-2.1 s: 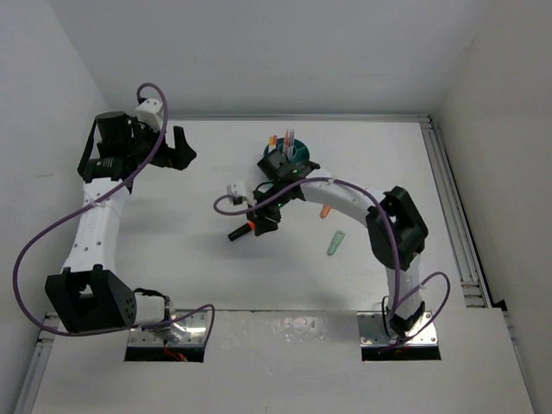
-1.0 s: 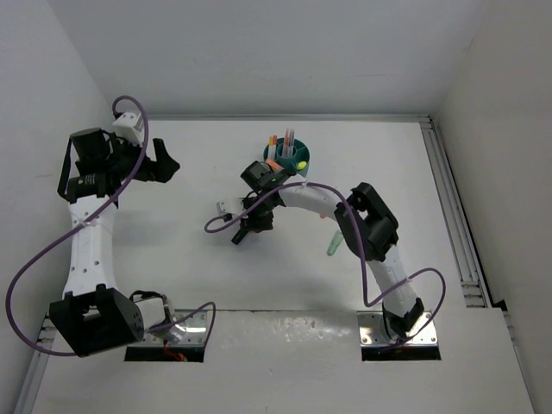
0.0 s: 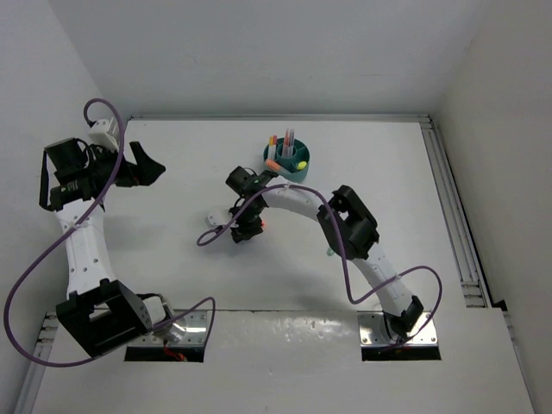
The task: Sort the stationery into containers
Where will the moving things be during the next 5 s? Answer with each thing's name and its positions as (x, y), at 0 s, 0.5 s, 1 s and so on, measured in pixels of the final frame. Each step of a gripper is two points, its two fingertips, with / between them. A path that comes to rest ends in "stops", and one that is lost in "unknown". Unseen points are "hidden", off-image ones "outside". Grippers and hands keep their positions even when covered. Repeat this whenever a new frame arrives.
black highlighter with orange cap: (251, 229) (256, 215) (262, 200) (270, 189) (277, 190) (280, 192) (281, 193) (280, 190) (274, 165) (272, 145) (273, 135)
robot's left gripper: (138, 166)/(164, 167) (140, 165)/(164, 166) (188, 154)/(203, 176) (254, 189)/(248, 210) (274, 197)/(263, 214) (281, 192)/(270, 209) (288, 195)/(277, 210) (290, 198)/(287, 202) (287, 164)/(288, 171) (286, 137)/(288, 142) (288, 133)/(290, 138)
robot's right gripper: (247, 238)/(242, 228) (256, 226)/(254, 221) (256, 167)/(260, 165) (265, 190)/(270, 193) (275, 185)/(280, 188) (276, 187)/(282, 191) (277, 187)/(283, 191) (278, 187)/(284, 190) (307, 149)/(319, 155) (311, 130)/(318, 127) (289, 162)/(297, 147)

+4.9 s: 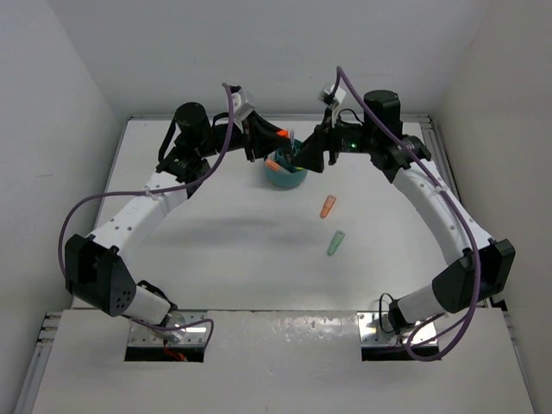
black highlighter with orange cap: (273, 135) (277, 135) (280, 135) (306, 137) (321, 126) (315, 133) (303, 142) (299, 156) stops
robot's left gripper: (288, 133)/(290, 139) (293, 136)/(295, 141) (294, 130)/(297, 138) (250, 95)/(266, 112) (223, 97)/(242, 109) (211, 102)/(231, 113) (208, 106)/(229, 116) (205, 105)/(226, 116) (205, 109)/(225, 120) (198, 121)/(221, 131) (193, 132)/(217, 140)
robot's right gripper: (291, 161)/(299, 147) (284, 157)/(290, 144) (285, 151)/(287, 147) (315, 134)/(319, 130) (316, 127)/(319, 124) (309, 134)/(312, 132) (298, 144)/(302, 142) (292, 145)/(305, 137) (316, 118)/(318, 117) (332, 190)/(343, 192) (325, 204)/(338, 207)

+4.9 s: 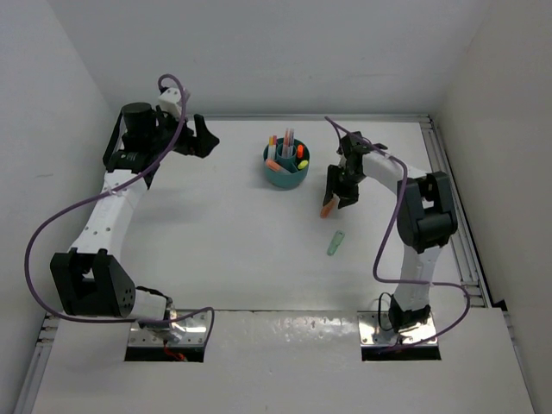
translucent orange cutter: (328, 206) (328, 206) (328, 207) (329, 196) (330, 145) (311, 112) (301, 128) (293, 139) (287, 143) stops
robot's left gripper: (193, 131)/(218, 139) (192, 137)/(217, 145) (189, 141)/(213, 149) (188, 142)/(212, 150) (188, 138)/(211, 147) (186, 134)/(209, 143) (186, 133)/(209, 141) (184, 133)/(209, 141) (181, 128)/(207, 137) (183, 138)/(208, 147) (183, 144)/(208, 155)
robot's right gripper: (326, 204)/(339, 207) (323, 200)/(339, 203) (327, 199)/(334, 200) (325, 187)/(331, 188) (333, 124)/(339, 125) (312, 100)/(318, 101) (301, 111)/(307, 111) (292, 126)/(302, 127) (314, 114)/(321, 115) (340, 231)/(352, 233) (337, 241)/(353, 245)

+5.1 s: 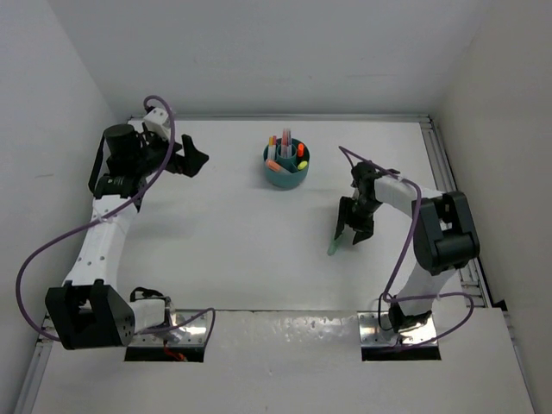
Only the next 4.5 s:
translucent green cutter: (336, 242) (336, 243) (336, 244) (337, 244) (338, 229) (339, 170) (328, 126) (305, 124) (294, 133) (287, 143)
robot's right gripper: (336, 238)/(352, 243) (336, 233)/(351, 238) (338, 236)/(351, 239) (337, 237)/(347, 240) (336, 225)/(343, 226) (349, 150)/(356, 153) (328, 112)/(335, 114) (307, 112)/(313, 114) (297, 119)/(304, 120) (290, 127)/(306, 128)

